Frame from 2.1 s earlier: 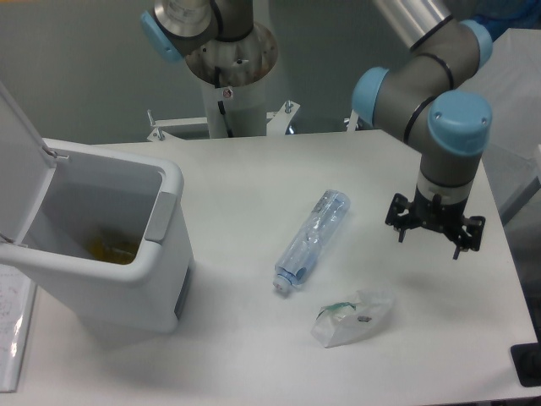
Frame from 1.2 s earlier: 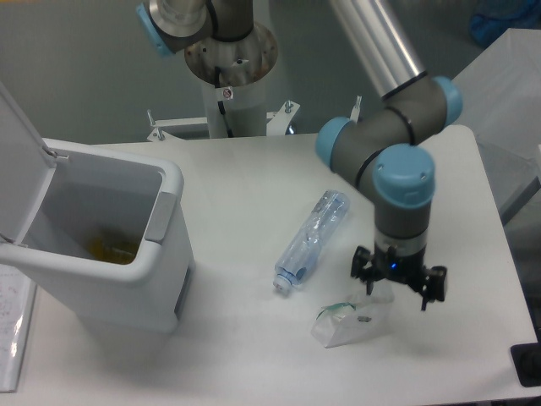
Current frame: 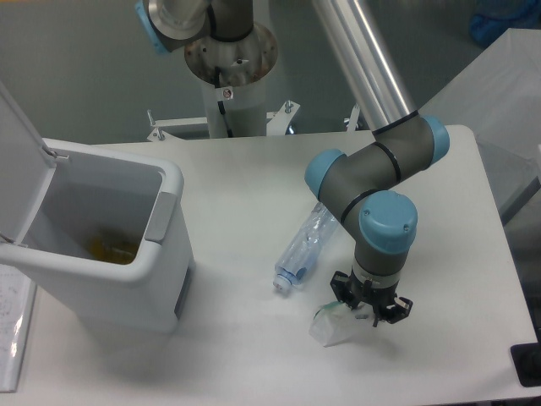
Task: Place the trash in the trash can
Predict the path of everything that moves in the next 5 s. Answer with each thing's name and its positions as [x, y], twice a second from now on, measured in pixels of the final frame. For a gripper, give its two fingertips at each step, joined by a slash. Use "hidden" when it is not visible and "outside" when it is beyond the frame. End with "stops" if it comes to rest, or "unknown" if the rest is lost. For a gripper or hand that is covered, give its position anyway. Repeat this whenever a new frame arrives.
crumpled white plastic bag: [346, 321] [343, 334] [342, 343] [315, 349] [238, 310] [136, 251] [94, 228] [103, 244] [109, 255] stops
gripper: [366, 317]/[365, 317] [364, 321]/[364, 321] [363, 329]/[363, 329] [341, 343]/[341, 343] [269, 299]/[269, 299] [175, 238]/[175, 238] [97, 201]/[97, 201] [132, 211]/[78, 174] [295, 246]/[234, 223] [349, 280]/[297, 264] [310, 283]/[266, 266]

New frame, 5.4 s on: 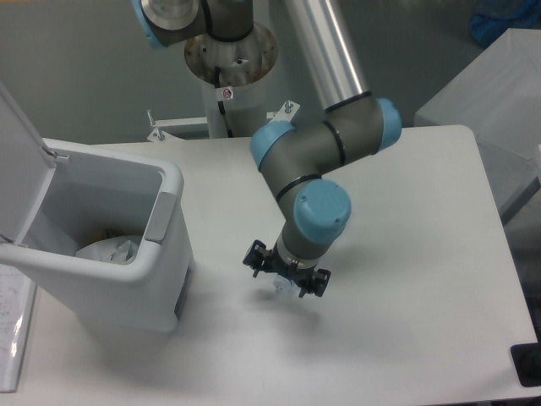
clear plastic water bottle: [312, 240] [312, 240] [313, 240] [312, 239] [320, 256] [311, 263] [245, 235] [179, 206] [109, 190] [90, 208] [97, 215]
gripper: [301, 292]/[259, 274] [301, 293]/[261, 275] [288, 288]/[270, 280] [286, 286]/[286, 286] [296, 299]/[296, 299] [328, 314]/[328, 314] [306, 294]/[306, 294] [206, 214]/[205, 214] [57, 192]/[57, 191] [38, 210]/[30, 202] [81, 218]/[24, 157]

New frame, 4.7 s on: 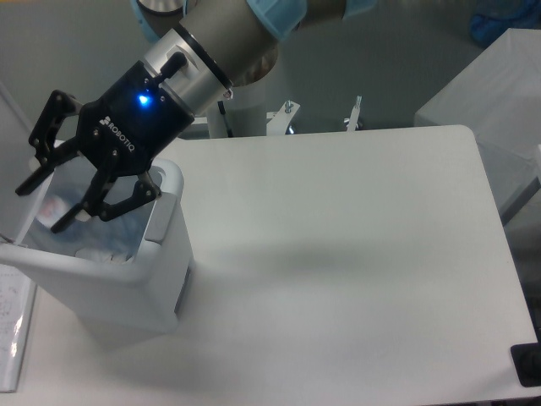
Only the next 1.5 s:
gripper: [68, 232]/[24, 187] [105, 224]/[47, 165] [345, 287]/[288, 256] [447, 291]/[387, 282]

